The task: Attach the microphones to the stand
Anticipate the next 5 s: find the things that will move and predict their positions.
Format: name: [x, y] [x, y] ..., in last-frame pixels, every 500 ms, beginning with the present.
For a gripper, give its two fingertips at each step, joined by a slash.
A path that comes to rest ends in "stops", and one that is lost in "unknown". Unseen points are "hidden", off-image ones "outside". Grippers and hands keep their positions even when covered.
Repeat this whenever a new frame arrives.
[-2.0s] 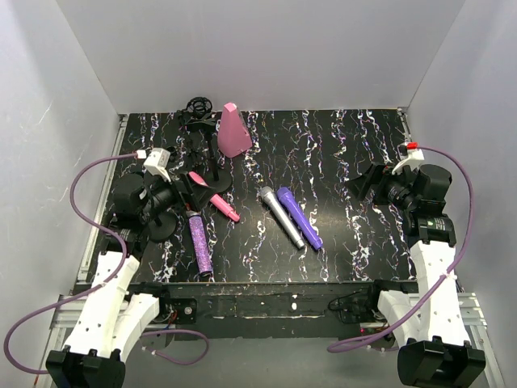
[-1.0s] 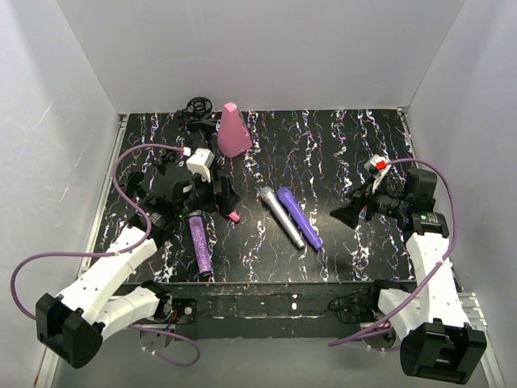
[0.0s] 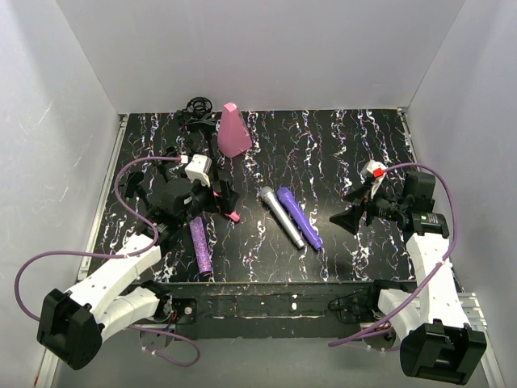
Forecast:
black round-base microphone stand: [212, 159] [212, 159] [212, 159] [212, 159] [212, 159] [212, 159] [215, 159] [226, 155] [269, 143] [313, 170] [317, 173]
robot's left gripper: [214, 187]/[239, 193] [211, 185]/[238, 190] [210, 184]/[236, 189] [208, 183]/[235, 189] [207, 170]/[235, 178] [205, 156]/[226, 159] [211, 143]/[213, 143] [226, 138]/[228, 139] [272, 122]/[274, 123] [320, 155]/[321, 156] [319, 158]/[326, 164]

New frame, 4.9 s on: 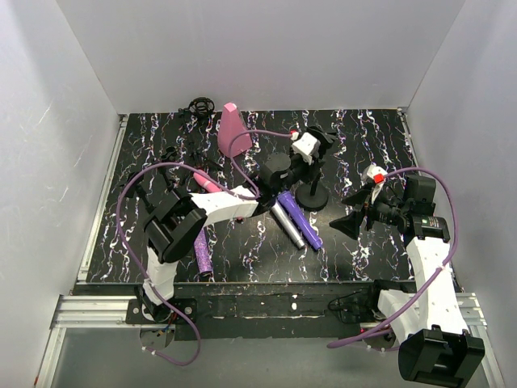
silver microphone: [282, 217] [282, 217] [282, 217] [282, 217] [282, 217] [282, 217] [279, 220] [273, 224] [261, 228] [258, 220] [274, 195]
robot's left gripper: [320, 158]/[324, 161] [302, 163]/[323, 180] [270, 192]/[293, 206] [252, 216]/[278, 217] [253, 225]/[278, 219] [257, 216]/[279, 208] [263, 214]/[280, 207] [266, 215]/[274, 212] [250, 224]/[259, 222] [254, 212]/[262, 213] [275, 187]/[282, 190]
robot's right gripper: [329, 222]/[341, 201] [330, 223]/[341, 202] [329, 224]/[340, 203] [327, 228]/[336, 208] [328, 228]/[337, 208] [328, 228]/[338, 208] [328, 228]/[339, 208] [328, 228]/[339, 208] [328, 228]/[339, 208] [327, 229]/[336, 208] [317, 232]/[319, 210]

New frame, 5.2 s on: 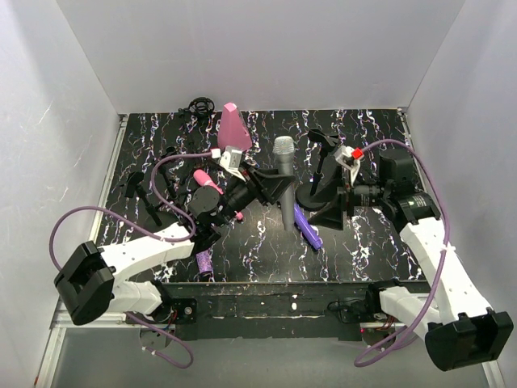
silver microphone: [285, 179] [291, 185] [297, 190] [300, 195] [281, 204] [258, 215] [258, 217] [260, 215] [261, 213] [264, 201] [280, 138]
robot's left gripper: [288, 171]/[294, 175] [301, 169]/[306, 173] [295, 173]/[310, 184] [311, 187]/[314, 190] [281, 189]/[287, 196] [266, 214]/[271, 222] [267, 213]/[272, 220] [267, 212]/[272, 220] [268, 211]/[273, 219] [273, 202]/[278, 210] [285, 130]/[292, 138]
robot's right gripper: [307, 219]/[309, 200] [288, 204]/[289, 197] [292, 216]/[291, 209] [294, 222]/[293, 215] [322, 207]/[327, 184] [340, 168]/[349, 140] [329, 150]/[339, 125] [320, 153]/[324, 134] [320, 157]/[323, 139] [321, 150]/[322, 144] [323, 155]/[324, 146]

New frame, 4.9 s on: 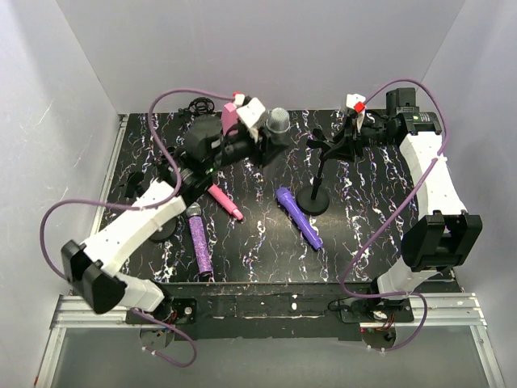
silver microphone: [275, 141] [300, 127] [311, 124] [320, 125] [324, 128] [326, 130] [326, 130] [325, 130] [321, 131] [316, 132] [316, 132]
robot's left gripper: [282, 136]/[289, 145] [309, 123]/[314, 131] [320, 121]/[326, 128] [329, 122]/[334, 129] [335, 126]/[339, 133] [335, 126]/[339, 133] [336, 128]/[340, 135] [336, 127]/[340, 135] [330, 128]/[341, 145] [307, 124]/[325, 145] [268, 158]/[287, 179]
robot's right gripper: [323, 155]/[324, 146] [323, 157]/[324, 148] [322, 157]/[324, 148] [325, 155]/[326, 146] [321, 160]/[324, 147] [326, 161]/[329, 148] [326, 161]/[329, 152] [325, 164]/[328, 150] [331, 162]/[336, 144] [333, 174]/[341, 154] [323, 185]/[331, 166]

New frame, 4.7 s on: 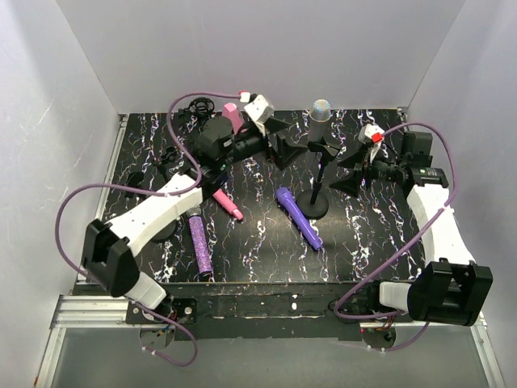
black round-base microphone stand: [317, 182] [317, 182] [317, 182] [317, 183] [335, 174] [374, 160] [398, 158] [405, 160] stops
silver microphone: [316, 132] [316, 132] [316, 132] [315, 135] [335, 124] [381, 104] [413, 101] [429, 104] [434, 107] stops
robot's left gripper: [289, 126]/[308, 148] [253, 182]/[272, 201] [243, 202]/[262, 217] [241, 203]/[260, 218] [239, 207]/[257, 221] [238, 210]/[256, 224] [238, 211]/[256, 224] [237, 211]/[256, 225] [234, 209]/[253, 222] [231, 202]/[252, 216] [226, 185]/[250, 200]
robot's right gripper: [329, 183]/[337, 164] [315, 178]/[323, 159] [310, 167]/[315, 156] [311, 173]/[314, 164] [316, 171]/[317, 170] [378, 142]/[380, 141] [405, 143]/[407, 143] [404, 144]/[414, 142] [409, 148]/[430, 147] [397, 173]/[417, 170] [366, 195]/[379, 189]

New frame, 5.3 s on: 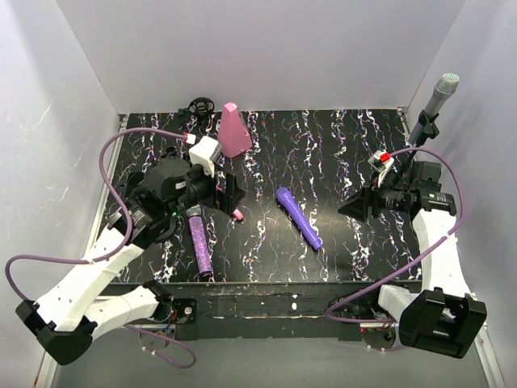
black tripod microphone stand: [171, 184] [171, 184] [171, 184] [171, 184] [171, 184] [169, 184] [168, 182] [168, 171] [171, 159] [200, 165] [244, 187]
robot's left gripper: [217, 177]/[245, 191] [182, 155]/[217, 167] [159, 132]/[193, 141] [156, 140]/[184, 147] [159, 154]/[184, 160] [161, 156]/[176, 159] [160, 155]/[172, 157] [155, 140]/[167, 142] [157, 130]/[170, 132] [183, 132]/[195, 135] [247, 155]/[255, 162]
robot's right gripper: [339, 208]/[347, 199] [334, 219]/[340, 208] stops

